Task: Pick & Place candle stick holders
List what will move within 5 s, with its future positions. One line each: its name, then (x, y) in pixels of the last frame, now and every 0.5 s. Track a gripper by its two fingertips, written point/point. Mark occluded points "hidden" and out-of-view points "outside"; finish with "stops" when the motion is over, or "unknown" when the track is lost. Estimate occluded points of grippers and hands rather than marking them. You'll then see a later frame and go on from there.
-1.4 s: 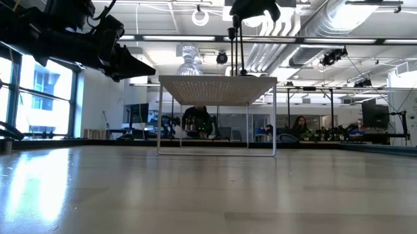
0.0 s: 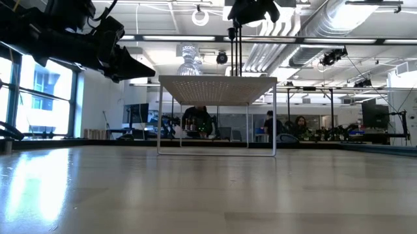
robot's left gripper: (154, 73)/(154, 73) (154, 73)/(154, 73) (152, 74)/(152, 74) (136, 53)/(136, 53) (124, 67)/(124, 67) (114, 70)/(114, 70) (114, 73)/(114, 73) stops
robot's right gripper: (228, 19)/(235, 24) outside (282, 23)/(282, 23) (310, 46)/(310, 46) (317, 66)/(317, 66) stops

